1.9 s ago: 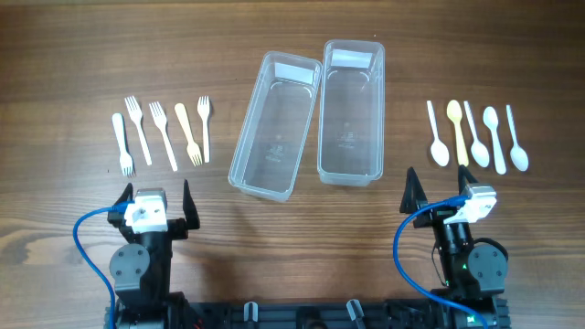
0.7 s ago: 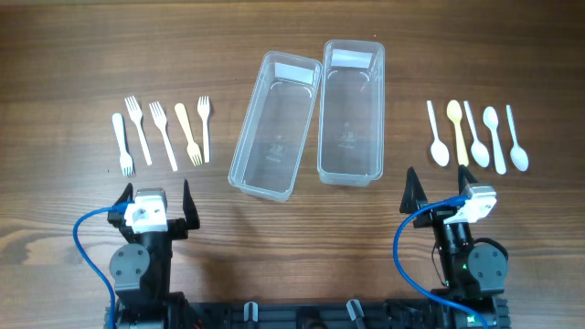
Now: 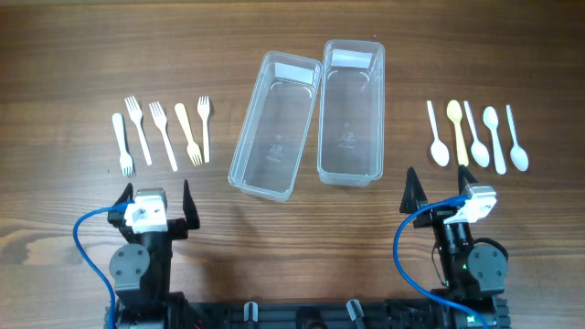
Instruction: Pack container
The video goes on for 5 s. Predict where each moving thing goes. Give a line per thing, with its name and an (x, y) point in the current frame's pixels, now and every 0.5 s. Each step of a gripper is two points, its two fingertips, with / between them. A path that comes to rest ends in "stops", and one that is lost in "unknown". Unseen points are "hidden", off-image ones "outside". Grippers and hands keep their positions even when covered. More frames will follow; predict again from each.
robot's right gripper: (412, 169)/(458, 166) (412, 169)/(458, 166) (412, 169)/(458, 166) (412, 169)/(458, 166) (412, 169)/(458, 166) (413, 167)/(460, 163) (448, 139)/(507, 143) (405, 131)/(448, 131) (418, 128)/(452, 125) (423, 127)/(452, 122) (413, 142)/(436, 139)

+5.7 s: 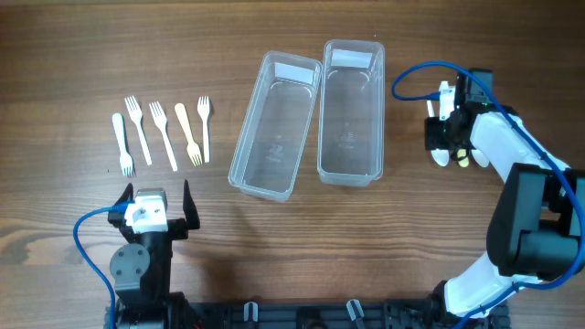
white plastic spoon: (437, 136) (433, 137) (441, 111) (407, 99) (357, 123) (350, 128) stops
yellow plastic spoon: (458, 132) (458, 132) (458, 132) (458, 132) (458, 132) (458, 132) (458, 132) (457, 132) (452, 135) (448, 138) (407, 113)
robot's right gripper: (428, 137)/(448, 136) (425, 138)/(440, 136) (431, 135)/(432, 135) (418, 91)/(418, 91) (344, 118)/(367, 114) (453, 108)/(503, 112) (455, 125)/(480, 127) (449, 125)/(473, 126) (444, 128)/(465, 129) (448, 131)/(450, 131) (422, 91)/(422, 91)

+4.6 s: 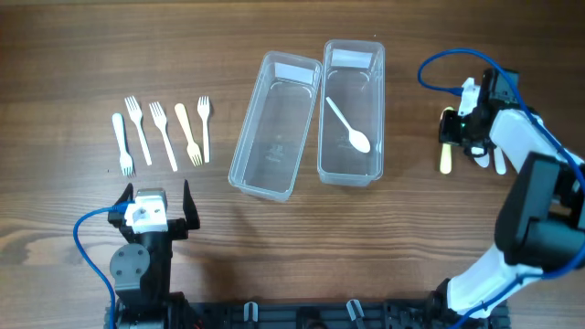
yellow plastic spoon: (447, 139) (397, 107) (344, 132) (334, 141) stops
white plastic spoon: (475, 137) (475, 137) (475, 137) (475, 137) (475, 137) (469, 139) (454, 134) (418, 102) (351, 122) (339, 137) (339, 137)
robot's right gripper: (445, 132)/(447, 132) (399, 93)/(400, 93) (348, 100)/(371, 98) (482, 114)/(511, 118) (463, 136)/(493, 137) (454, 138)/(478, 140) (452, 139)/(453, 139) (424, 99)/(425, 99) (345, 99)/(350, 98) (388, 101)/(412, 104) (480, 111)/(510, 112)

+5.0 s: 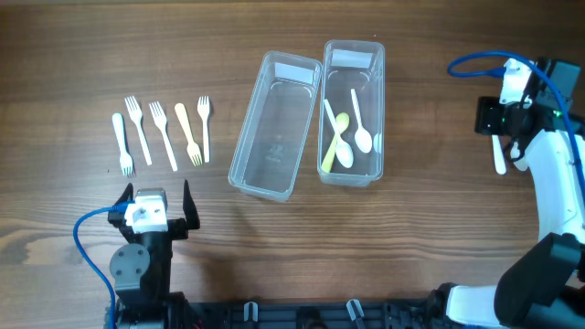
white plastic spoon: (339, 137) (339, 137) (339, 137) (339, 137) (337, 137) (328, 134) stops
white spoon with wide handle: (495, 138) (495, 138) (487, 138) (446, 127) (389, 90) (358, 128) stops
white plastic spoon: (516, 141) (516, 141) (516, 141) (516, 141) hidden (516, 141) (516, 141) (516, 141) (507, 143) (491, 149) (485, 157)
robot's right gripper: (480, 111)/(510, 112) (483, 129)/(512, 128) (481, 135)/(482, 135) (449, 129)/(450, 130) (371, 83)/(373, 83) (395, 90)/(427, 92) (506, 119)/(548, 123) (491, 135)/(535, 139) (484, 133)/(504, 137) (471, 135)/(483, 141) (463, 137)/(474, 146)

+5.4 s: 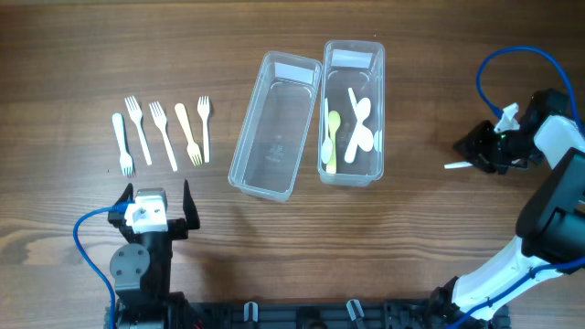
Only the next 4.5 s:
white plastic spoon: (481, 164) (483, 166) (488, 171) (488, 172) (489, 172) (493, 174) (464, 150) (416, 111) (361, 130) (346, 140)
robot's right gripper: (454, 148)/(465, 159) (456, 158)/(470, 170) (479, 153)/(506, 174) (493, 147)/(518, 172) (490, 160)/(505, 176) (497, 170)/(497, 171) (491, 162)/(492, 163) (431, 102)/(432, 103) (358, 106)/(375, 105) (443, 79)/(498, 91)

